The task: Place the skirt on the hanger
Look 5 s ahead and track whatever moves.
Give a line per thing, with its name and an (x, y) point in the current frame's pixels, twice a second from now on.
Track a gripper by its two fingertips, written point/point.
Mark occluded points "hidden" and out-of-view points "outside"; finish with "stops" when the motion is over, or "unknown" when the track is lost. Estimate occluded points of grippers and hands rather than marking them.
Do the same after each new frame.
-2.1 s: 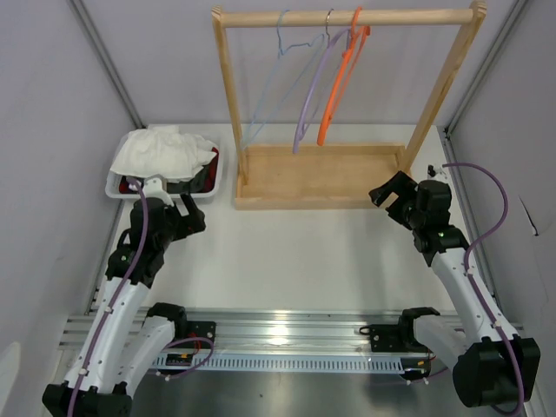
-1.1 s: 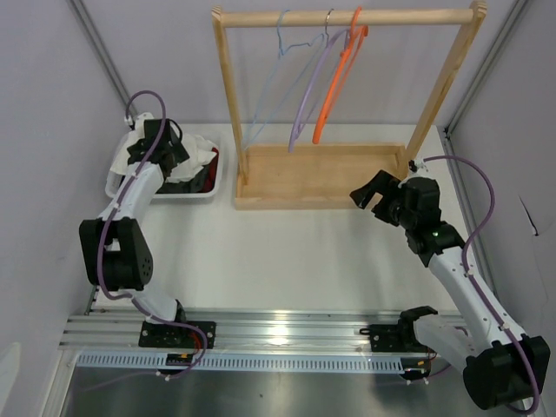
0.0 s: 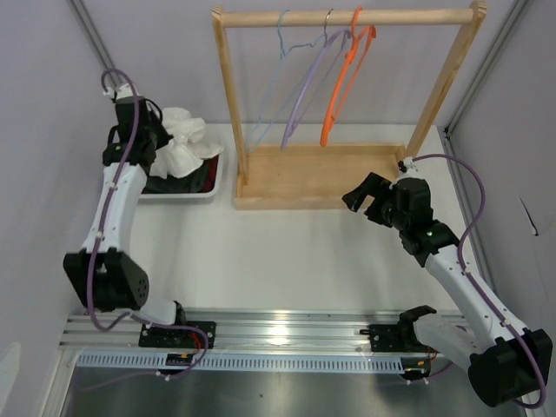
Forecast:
white skirt: (174, 145) (179, 177) (227, 219) (275, 254) (286, 268) (292, 271) (293, 271) (293, 260) (291, 231) (291, 247) (288, 258)
robot's left gripper: (163, 134)/(163, 134) (182, 159)/(182, 159) (229, 196)/(229, 196) (281, 222)/(281, 222) (309, 258)/(312, 259) (288, 258)/(305, 267) (260, 235)/(282, 235) (283, 249)/(283, 249) (271, 187)/(271, 187) (258, 267)/(271, 267) (273, 225)/(287, 226)
robot's right gripper: (344, 197)/(368, 208) (343, 191)/(366, 201) (338, 193)/(363, 202) (337, 195)/(362, 204) (334, 201)/(360, 210) (317, 224)/(344, 229) (312, 227)/(338, 233) (310, 231)/(312, 232) (320, 165)/(320, 165) (323, 254)/(335, 256) (330, 244)/(350, 248)

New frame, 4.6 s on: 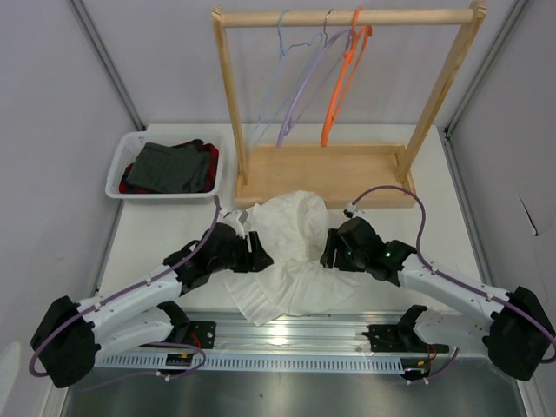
white skirt: (288, 258) (288, 258) (288, 258) (288, 258) (288, 258) (294, 246) (308, 211) (312, 213) (307, 240) stops
orange hanger: (346, 76) (344, 75) (344, 75) (347, 75) (353, 74) (358, 74) (355, 73) stops
purple hanger: (314, 80) (318, 81) (322, 82) (326, 83) (329, 82) (330, 82) (329, 82) (330, 82) stops
robot's left gripper: (257, 261)/(272, 261) (283, 219)/(296, 220) (298, 197)/(309, 200) (298, 204)/(306, 207) (302, 201)/(302, 201) (284, 194)/(284, 194) (263, 155)/(263, 155) (258, 170)/(258, 170) (262, 241)/(262, 241) (270, 231)/(276, 231) (263, 198)/(274, 200)
robot's right gripper: (322, 259)/(342, 262) (333, 241)/(350, 245) (338, 245)/(352, 249) (336, 248)/(347, 251) (340, 252)/(342, 252) (356, 224)/(356, 224) (371, 162)/(371, 162) (371, 170)/(371, 170) (354, 240)/(354, 240) (346, 242)/(346, 242) (346, 243)/(346, 243)

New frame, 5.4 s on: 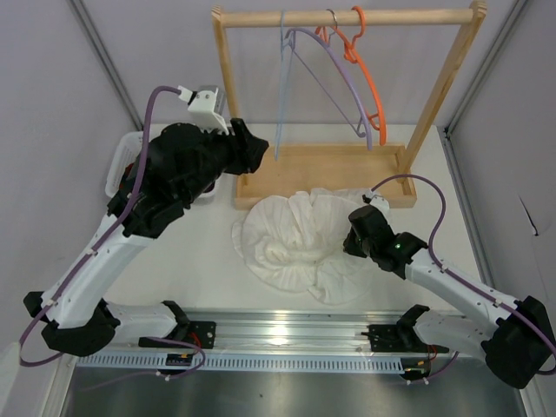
orange hanger: (356, 75) (355, 75) (356, 74) (356, 74) (354, 75) (354, 75) (368, 74) (383, 74) (397, 76) (402, 74) (410, 79)
robot's left gripper: (248, 140)/(267, 142) (259, 113)/(284, 115) (256, 114)/(281, 116) (247, 131)/(271, 133) (246, 135)/(270, 138) stops
robot's right gripper: (346, 243)/(346, 243) (338, 241)/(357, 245) (357, 197)/(381, 204) (389, 95)/(418, 104) (370, 72)/(399, 76) (361, 72)/(387, 75) (366, 75)/(370, 75) (376, 66)/(379, 66) (394, 77)/(397, 77) (388, 69)/(391, 70) (404, 76)/(407, 76)

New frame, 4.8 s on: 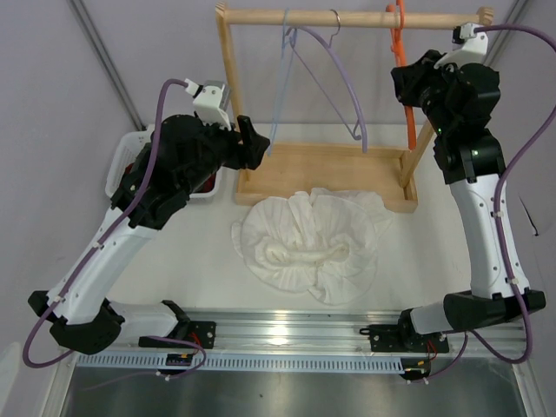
orange hanger: (404, 75) (406, 128) (396, 220) (377, 242) (357, 249) (346, 259) (343, 261) (336, 262) (324, 256) (313, 256) (305, 252)
robot's left gripper: (243, 135)/(268, 140) (252, 140)/(276, 149) (265, 168)/(284, 180) (267, 203)/(283, 209) (256, 238)/(265, 239) (258, 249)/(268, 250) (263, 251)/(269, 252) (269, 252)/(269, 252) (270, 242)/(270, 242) (274, 238)/(274, 238) (279, 239)/(279, 239)
robot's right gripper: (397, 69)/(400, 70) (421, 109)/(424, 110) (389, 217)/(391, 218) (374, 237)/(376, 237) (359, 248)/(360, 248) (347, 262)/(348, 262) (344, 263)/(345, 263) (334, 263)/(336, 263) (323, 257)/(324, 256) (314, 259)/(315, 259) (309, 255)/(310, 255)

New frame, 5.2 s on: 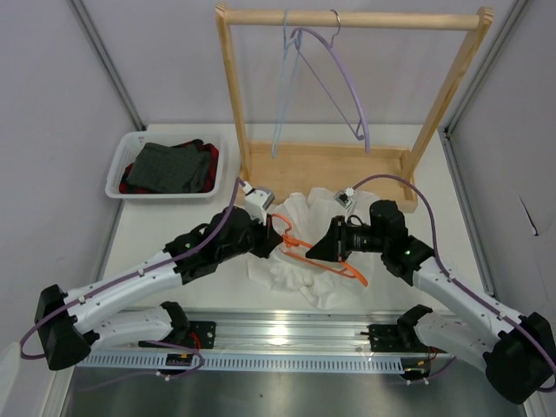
orange hanger: (301, 250) (295, 249) (293, 248) (292, 246) (291, 246) (291, 245) (289, 241) (287, 239) stops
robot's left gripper: (282, 239)/(282, 239) (277, 238)/(284, 242) (269, 229)/(282, 236) (277, 223)/(292, 237) (278, 217)/(293, 225) (284, 220)/(293, 224) (287, 217)/(287, 217) (282, 214)/(282, 214) stops
robot's right gripper: (306, 254)/(307, 254) (302, 257)/(303, 257) (302, 258)/(303, 257) (301, 252)/(302, 252) (301, 252)/(302, 252) (301, 252)/(302, 252) (301, 249)/(310, 247) (339, 232)/(350, 234) (332, 256)/(342, 257) (327, 264)/(336, 266) (328, 264)/(330, 264)

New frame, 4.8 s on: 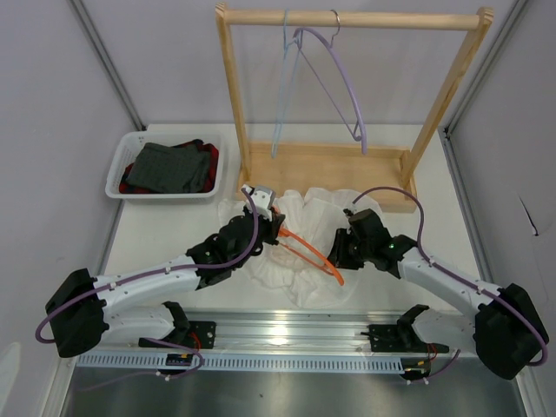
white skirt: (302, 245) (301, 244) (295, 241) (295, 241) (294, 241) (294, 242) (291, 241) (302, 247) (313, 259) (322, 252) (325, 255)
orange hanger: (286, 241) (281, 234) (275, 232) (275, 231) (276, 231) (276, 230) (275, 230) (283, 232) (290, 229) (292, 225) (293, 223)
robot's left gripper: (282, 215)/(282, 215) (272, 209)/(272, 209) (270, 209)/(270, 209) (269, 209)/(269, 209) (269, 207)/(269, 207) (272, 207)/(272, 207) (272, 207)/(272, 207) (282, 209)/(282, 209) (286, 204)/(286, 204) (291, 196)/(291, 196) (297, 195)/(297, 195)
robot's right gripper: (326, 264)/(331, 265) (337, 264)/(337, 264) (341, 255)/(341, 255) (342, 262)/(342, 262) (341, 265)/(341, 265) (341, 265)/(341, 265) (331, 237)/(331, 237) (322, 227)/(322, 227) (316, 224)/(316, 224) (312, 211)/(312, 211) (312, 213)/(320, 211)

